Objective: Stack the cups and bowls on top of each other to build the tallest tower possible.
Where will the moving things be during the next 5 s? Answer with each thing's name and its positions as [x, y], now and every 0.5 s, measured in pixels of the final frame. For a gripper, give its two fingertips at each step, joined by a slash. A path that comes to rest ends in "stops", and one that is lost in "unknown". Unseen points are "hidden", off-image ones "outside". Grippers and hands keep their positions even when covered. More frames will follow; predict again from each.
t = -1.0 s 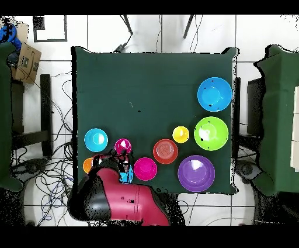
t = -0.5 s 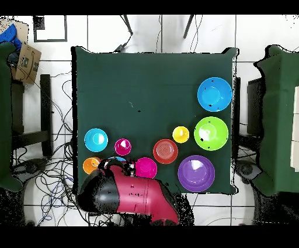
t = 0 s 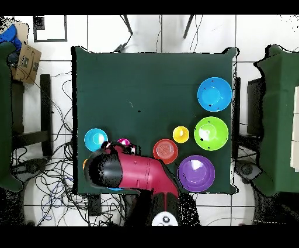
gripper: [119, 144]/[129, 145] [120, 135]/[129, 138] [122, 132]/[131, 135] [124, 127]/[133, 131] [132, 123]/[141, 127] [136, 124]/[145, 129] [136, 125]/[145, 130] [139, 125]/[147, 130] [138, 126]/[147, 130] [138, 125]/[147, 129] [139, 123]/[147, 127]

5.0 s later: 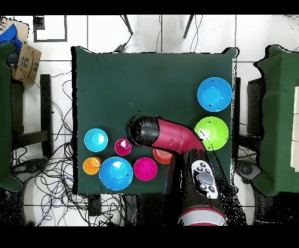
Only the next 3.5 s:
gripper: [139, 123]/[147, 127] [138, 121]/[146, 125] [137, 120]/[145, 125] [137, 118]/[146, 123] [141, 119]/[150, 123] [149, 119]/[157, 123] [149, 120]/[157, 124] [148, 125]/[156, 129]

